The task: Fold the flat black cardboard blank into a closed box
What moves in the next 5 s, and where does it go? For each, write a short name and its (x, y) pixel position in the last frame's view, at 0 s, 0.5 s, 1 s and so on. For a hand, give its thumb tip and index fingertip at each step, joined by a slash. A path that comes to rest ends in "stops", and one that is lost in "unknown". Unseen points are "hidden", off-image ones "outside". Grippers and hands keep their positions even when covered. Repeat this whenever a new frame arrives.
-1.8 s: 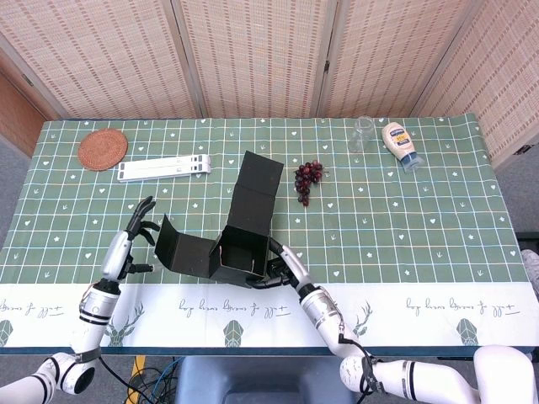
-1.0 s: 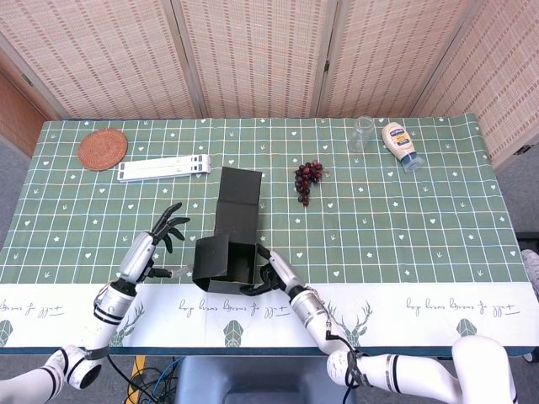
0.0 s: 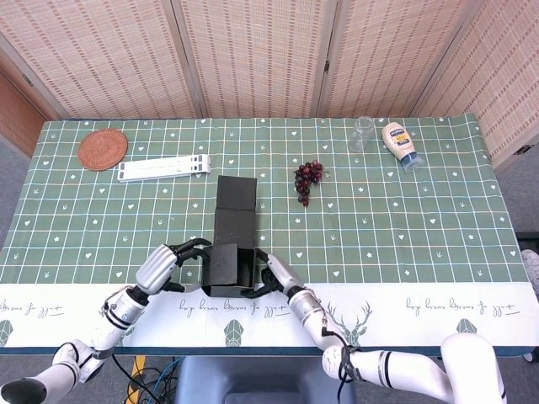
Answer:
black cardboard box: (232, 239) (229, 240) (228, 242) (228, 246) (229, 251) (231, 251) (233, 252) (238, 242) (232, 231) (229, 225) (230, 226)
left robot hand: (202, 284)/(211, 243) (205, 288)/(215, 250) (208, 291)/(218, 255) (210, 295)/(219, 261) (210, 298)/(220, 267) (212, 302)/(222, 272) (216, 301)/(221, 273) (208, 291)/(215, 263) (188, 273)/(189, 229) (174, 261)/(169, 207) (177, 269)/(167, 213)
right robot hand: (242, 293)/(255, 250) (244, 294)/(253, 249) (248, 296)/(251, 248) (253, 300)/(251, 248) (257, 303)/(252, 250) (260, 305)/(254, 251) (263, 305)/(257, 251) (263, 297)/(260, 244) (258, 290)/(258, 237) (257, 287)/(258, 231) (271, 272)/(273, 210)

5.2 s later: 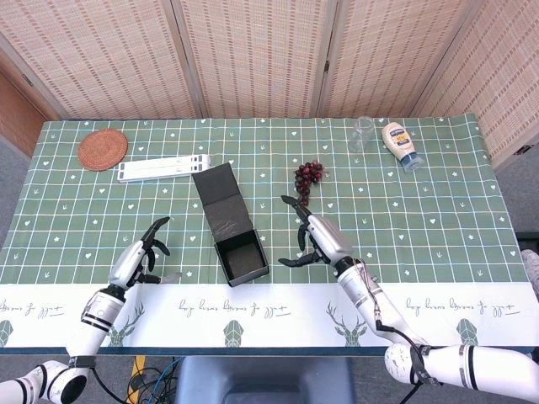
black cardboard box: (230, 226) (230, 226) (235, 226) (233, 226) (232, 226) (232, 226) (232, 223) (227, 218) (237, 231) (252, 251) (239, 274)
left robot hand: (181, 274)/(169, 218) (184, 277)/(172, 221) (179, 280)/(168, 225) (190, 281)/(181, 227) (204, 282)/(197, 229) (214, 282)/(210, 231) (222, 279)/(211, 229) (220, 276)/(208, 231) (220, 292)/(214, 242) (231, 306)/(230, 254) (223, 291)/(220, 244)
right robot hand: (279, 260)/(281, 197) (282, 266)/(281, 211) (258, 272)/(252, 220) (260, 262)/(258, 203) (270, 253)/(272, 191) (280, 250)/(285, 188) (285, 250)/(290, 189) (294, 240)/(297, 188) (280, 242)/(291, 193) (257, 245)/(263, 193) (225, 250)/(232, 190)

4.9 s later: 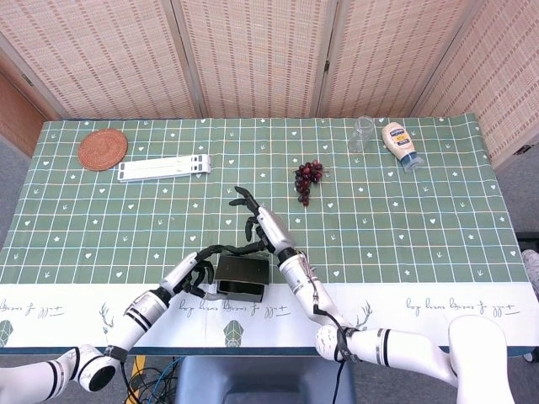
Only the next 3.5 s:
black cardboard box: (242, 278) (229, 258) (221, 258) (220, 258) (219, 256) (219, 249) (219, 241) (221, 246)
left robot hand: (227, 296)/(223, 247) (210, 271)/(205, 228) (204, 275)/(200, 223) (189, 270)/(177, 217) (166, 259)/(147, 207) (150, 255)/(128, 202) (144, 255)/(121, 201) (138, 253)/(114, 198)
right robot hand: (225, 247)/(235, 188) (225, 259)/(221, 199) (227, 267)/(212, 214) (231, 271)/(209, 224) (234, 274)/(208, 233) (232, 268)/(213, 235) (232, 261)/(216, 232) (244, 262)/(221, 234)

